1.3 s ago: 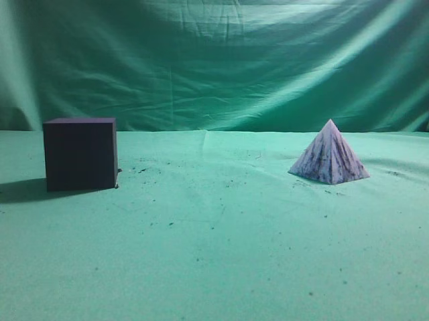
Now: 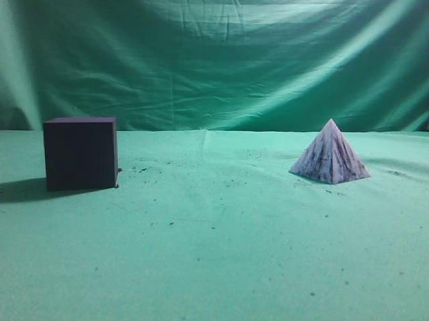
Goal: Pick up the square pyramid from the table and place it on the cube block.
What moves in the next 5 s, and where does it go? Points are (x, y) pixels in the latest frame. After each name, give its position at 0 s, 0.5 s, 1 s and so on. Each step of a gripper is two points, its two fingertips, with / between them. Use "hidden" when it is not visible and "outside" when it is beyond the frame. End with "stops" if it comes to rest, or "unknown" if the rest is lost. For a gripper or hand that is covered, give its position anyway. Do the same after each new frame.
marbled square pyramid: (329, 158) (329, 158) (329, 158) (329, 158) (329, 158) (320, 135) (309, 105) (206, 46) (88, 42) (71, 89) (76, 97)
black two-finger gripper: outside outside outside (346, 45)/(388, 51) (309, 144)/(380, 136) (296, 148)/(363, 140) (290, 122)/(343, 118) (194, 62)/(241, 67) (72, 58)/(127, 64) (41, 111)/(118, 105) (24, 59)/(123, 57)

